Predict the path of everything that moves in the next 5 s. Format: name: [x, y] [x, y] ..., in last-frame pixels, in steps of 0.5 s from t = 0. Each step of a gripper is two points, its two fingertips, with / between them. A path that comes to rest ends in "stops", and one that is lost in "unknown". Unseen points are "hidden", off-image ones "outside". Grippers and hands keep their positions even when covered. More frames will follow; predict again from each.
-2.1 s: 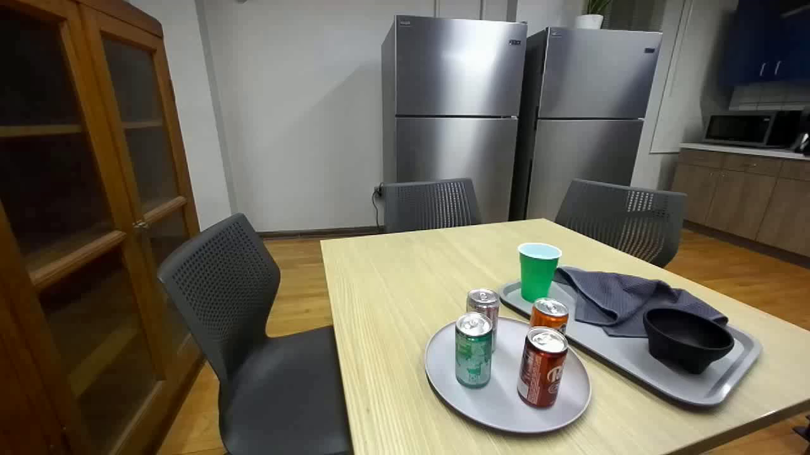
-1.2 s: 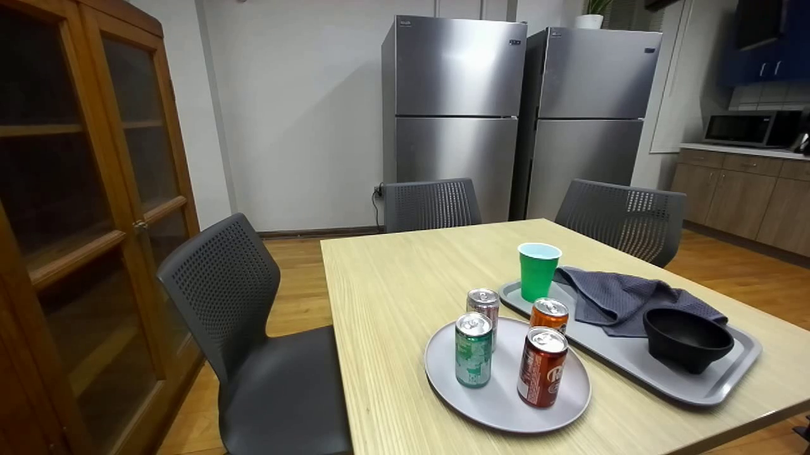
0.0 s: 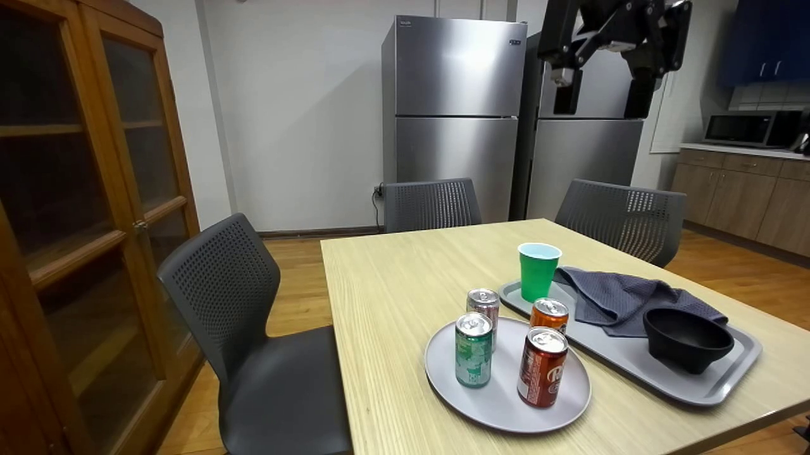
gripper: [629, 117]/[568, 115] [616, 142]/[562, 141] [600, 170]/[551, 170] [581, 189]/[535, 190] [573, 198]/[529, 199] [573, 197]/[529, 198] [571, 206]/[528, 208] [572, 213]/[531, 216] [562, 219]/[523, 223] [544, 227]/[508, 231] [534, 236]/[500, 240]

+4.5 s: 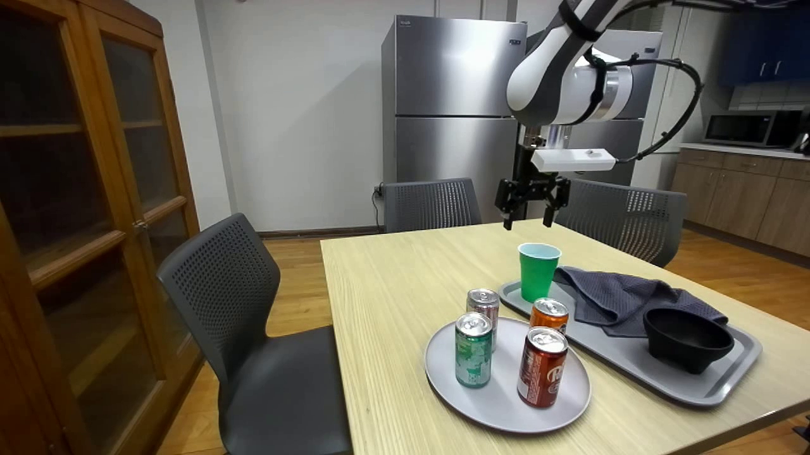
green plastic cup: [538, 270] [538, 270] [538, 270] [538, 270] [538, 271] [536, 272] [528, 268] [507, 260] [487, 258] [473, 260] [467, 267]
gripper: [545, 226]/[509, 230] [534, 235]/[500, 240] [531, 245]/[497, 250] [532, 253]/[498, 258] [526, 261]/[505, 265] [519, 263]/[517, 263] [517, 259]/[515, 259] [492, 247]/[491, 248] [471, 249]/[469, 250] [459, 252]/[458, 252] [453, 259]/[451, 259]

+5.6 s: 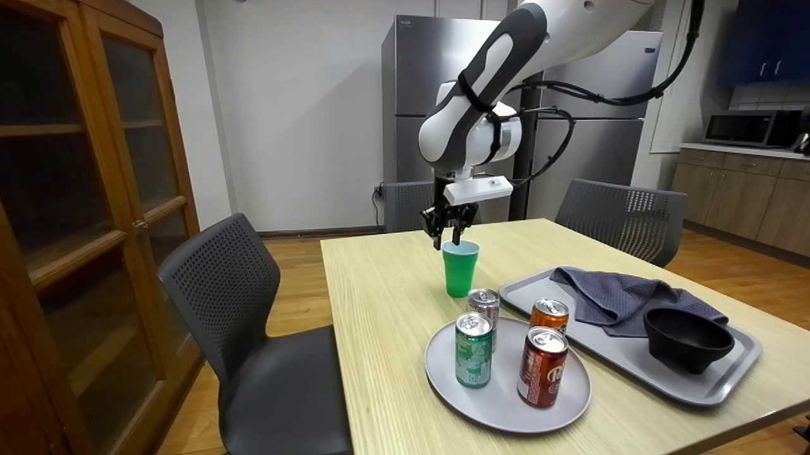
gripper: [454, 244]/[438, 249] [461, 220]/[431, 229] [483, 209]/[453, 217] [519, 212]/[488, 220] [554, 225]/[521, 234] [580, 242]/[545, 250] [606, 263]/[569, 270] [617, 280]/[578, 287] [617, 287]/[579, 293] [627, 289]/[588, 295] [637, 289]/[597, 294]

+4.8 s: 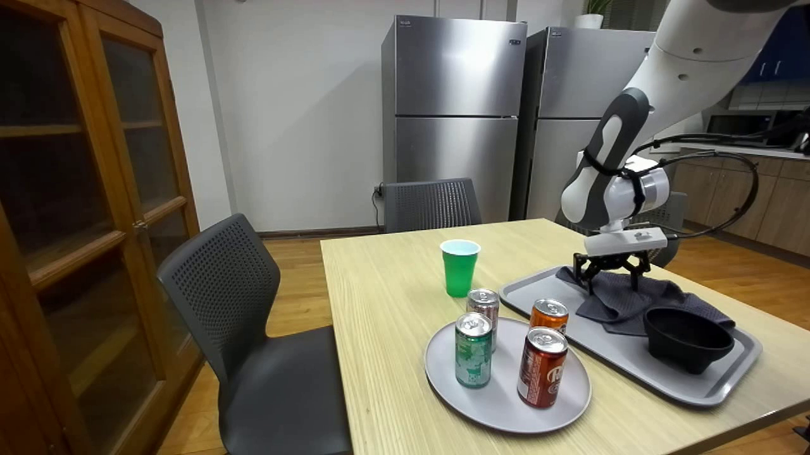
dark blue-grey towel: [640, 302] [643, 302] [641, 300] [634, 294] [633, 284] [635, 272] [636, 260] [636, 251] [638, 252] [640, 259] [640, 264]
gripper: [634, 288]/[594, 294] [632, 292]/[604, 296] [617, 291]/[612, 292] [613, 276]/[610, 276] [620, 260]/[617, 260] [630, 243]/[627, 243] [632, 225]/[629, 225] [635, 214]/[632, 214] [641, 221]/[638, 221] [646, 235]/[643, 236] [648, 248]/[645, 248]

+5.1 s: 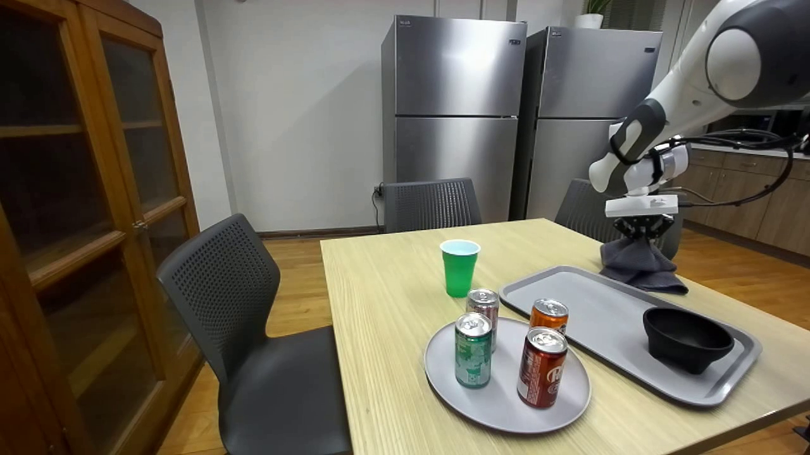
gripper: [649, 250]/[646, 250] [657, 252]/[643, 253] [662, 240]/[627, 242] [657, 234]/[617, 234] [651, 236]/[609, 236] [651, 245]/[604, 243] [666, 268]/[613, 265] [687, 292]/[627, 285] [694, 306]/[632, 296] [692, 319]/[631, 305] [682, 323]/[624, 308]

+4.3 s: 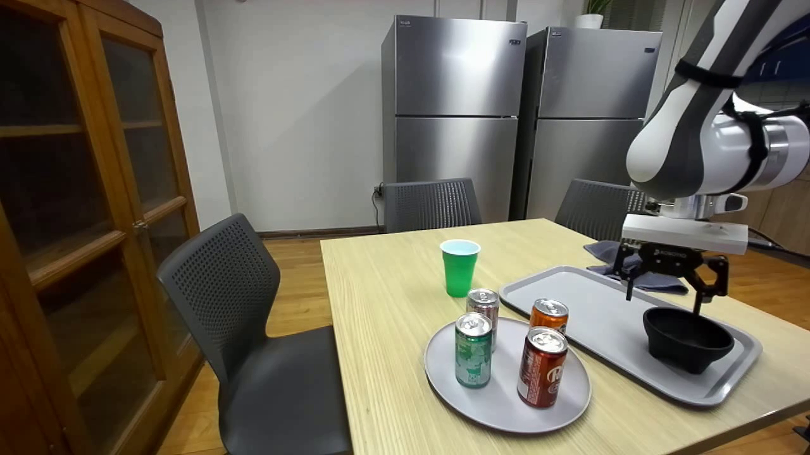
black bowl: [686, 339] [686, 339] [686, 339] [685, 338] [683, 338] [687, 334] [695, 310] [713, 285] [736, 288] [760, 292] [774, 300]
gripper: [693, 312]/[632, 300] [688, 324]/[628, 309] [676, 323]/[619, 308] [668, 324]/[618, 312] [650, 325]/[632, 321] [650, 319]/[645, 318] [658, 297]/[653, 296] [676, 272]/[671, 271] [707, 265]/[702, 264] [729, 274]/[724, 273] [738, 288]/[733, 287]

